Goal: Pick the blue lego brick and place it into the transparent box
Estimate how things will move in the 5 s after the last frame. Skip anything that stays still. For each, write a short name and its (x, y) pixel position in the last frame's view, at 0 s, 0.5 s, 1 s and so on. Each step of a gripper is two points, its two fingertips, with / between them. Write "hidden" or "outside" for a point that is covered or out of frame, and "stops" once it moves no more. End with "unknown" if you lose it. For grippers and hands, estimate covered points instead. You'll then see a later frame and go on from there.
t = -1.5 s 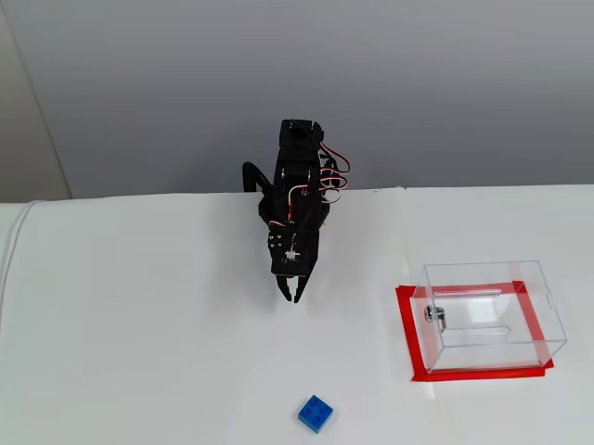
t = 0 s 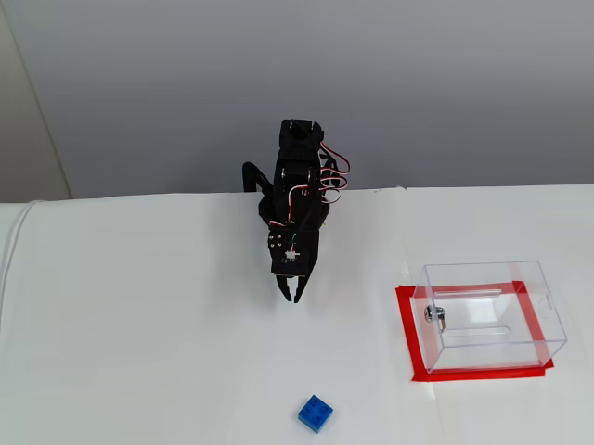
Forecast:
black robot gripper: (290, 300)/(296, 302) (290, 300)/(296, 302) (290, 300)/(296, 302) (290, 300)/(296, 302) (290, 300)/(296, 302) (290, 300)/(296, 302) (290, 300)/(296, 302) (291, 300)/(298, 302) (301, 299)/(307, 300) (310, 297)/(317, 298) (309, 301)/(315, 303)

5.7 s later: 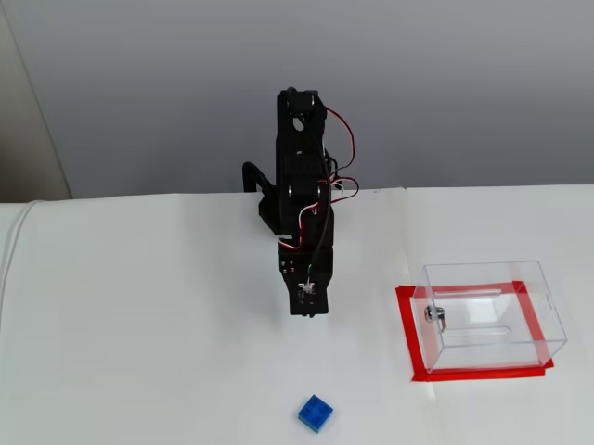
black robot gripper: (305, 315)/(312, 317) (307, 330)/(314, 332) (308, 345)/(316, 347) (307, 369)/(324, 373) (303, 397)/(327, 401) (302, 403)/(335, 413) (300, 406)/(335, 418) (299, 408)/(333, 421) stops

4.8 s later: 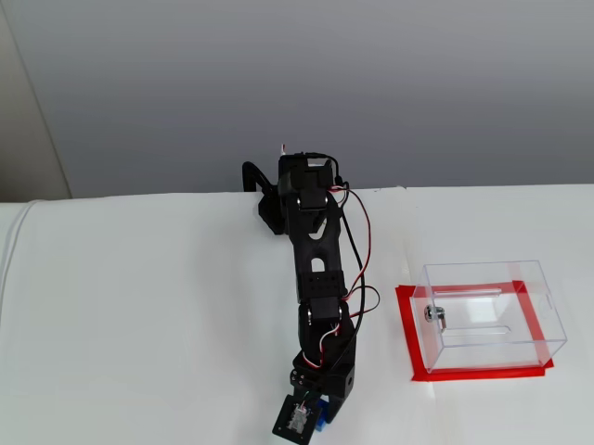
blue lego brick: (312, 413) (316, 411) (329, 398) (378, 342) (427, 287) (477, 271) (506, 281) (495, 309) (504, 316) (512, 315) (512, 315)
black robot gripper: (298, 412)/(329, 423) (303, 409)/(332, 420) (316, 398)/(344, 406) (365, 348)/(392, 346) (414, 299)/(439, 286) (466, 285)/(487, 266) (499, 295)/(515, 273) (506, 301)/(520, 278) (506, 301)/(521, 278) (512, 288)/(520, 280) (486, 280)/(492, 277)

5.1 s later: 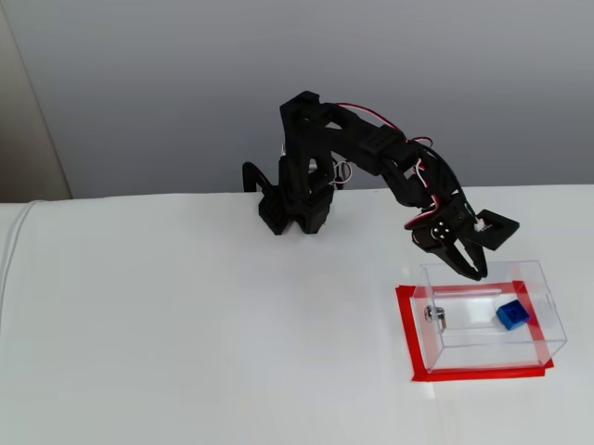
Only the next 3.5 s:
black robot gripper: (479, 279)/(485, 276) (394, 276)/(402, 275) (324, 282)/(331, 282) (303, 296)/(310, 297) (300, 304)/(307, 305) (296, 304)/(303, 305) stops

